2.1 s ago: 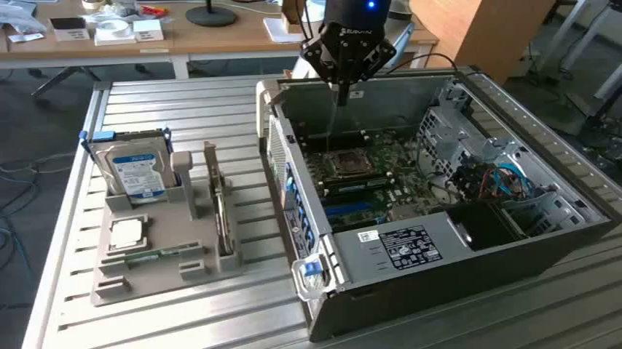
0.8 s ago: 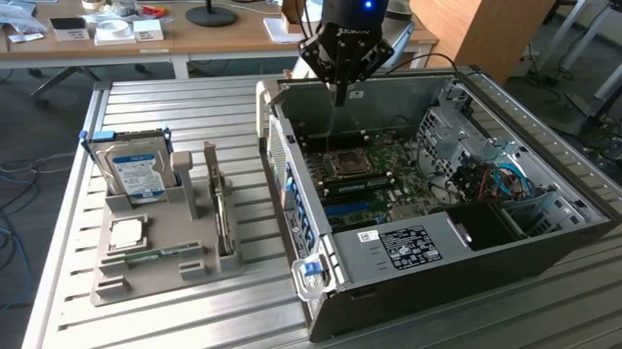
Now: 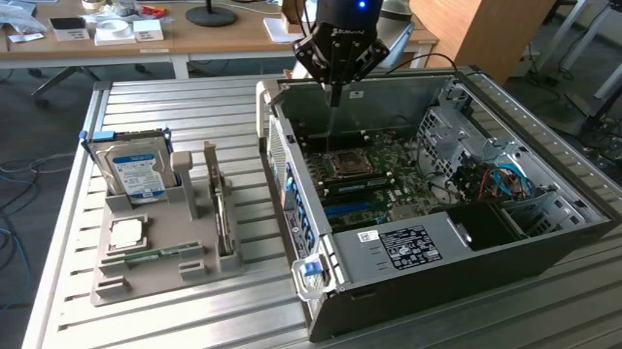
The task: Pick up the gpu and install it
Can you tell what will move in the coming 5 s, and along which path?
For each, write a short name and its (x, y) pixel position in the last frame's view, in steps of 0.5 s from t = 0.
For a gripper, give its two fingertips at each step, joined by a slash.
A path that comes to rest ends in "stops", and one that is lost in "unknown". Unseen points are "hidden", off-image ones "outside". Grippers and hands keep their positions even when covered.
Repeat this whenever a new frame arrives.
gripper: (332, 102)/(331, 102) (329, 102)/(328, 102) (323, 103)/(323, 103) (320, 103)/(320, 103) (317, 103)/(317, 104) (314, 104)/(313, 104) (310, 104)/(310, 104) (305, 105)/(305, 105) (302, 105)/(301, 105) (298, 105)/(298, 105) (294, 106)/(293, 106)

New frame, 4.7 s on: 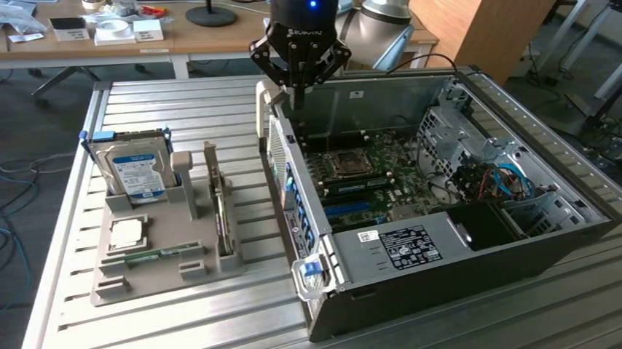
gripper: (297, 106)/(296, 106) (292, 106)/(292, 106) (289, 106)/(289, 106) (286, 107)/(285, 107) (282, 107)/(282, 107) (280, 107)/(279, 107) (278, 107)/(277, 107) (276, 107)/(275, 108) (273, 108)/(272, 108) (269, 108)/(269, 108) (265, 108)/(265, 109)

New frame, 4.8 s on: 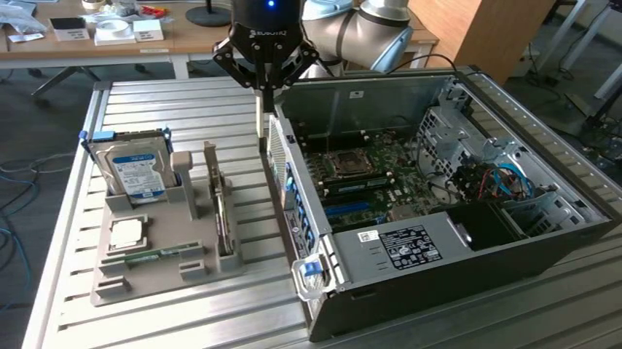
gripper: (267, 108)/(267, 108) (263, 109)/(263, 109) (259, 109)/(259, 109) (255, 109)/(255, 109) (251, 110)/(251, 110) (249, 110)/(248, 110) (246, 110)/(246, 110) (244, 110)/(244, 111) (241, 111)/(241, 111) (236, 111)/(236, 111) (231, 112)/(230, 112)

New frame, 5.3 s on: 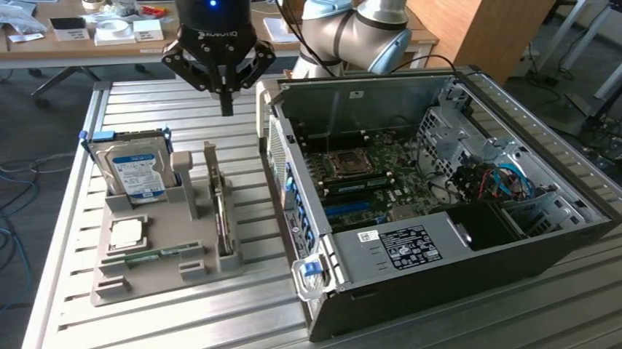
gripper: (228, 112)/(227, 112) (223, 113)/(222, 113) (219, 113)/(219, 113) (215, 114)/(215, 114) (211, 114)/(211, 114) (207, 114)/(207, 114) stops

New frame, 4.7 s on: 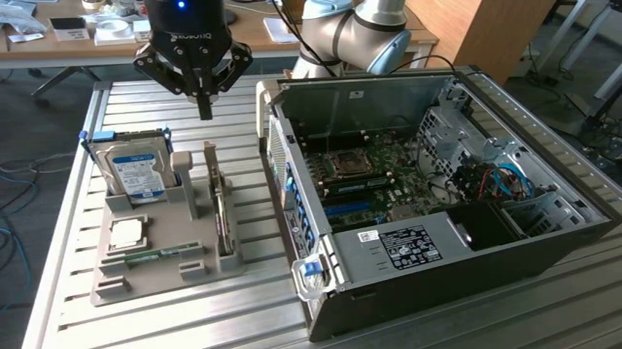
gripper: (207, 116)/(206, 116) (207, 117)/(206, 117) (206, 118)/(206, 118) (206, 119)/(206, 119) (206, 120)/(206, 120) (206, 122)/(206, 122) (206, 123)/(206, 123) (206, 125)/(206, 125) (206, 127)/(206, 127) stops

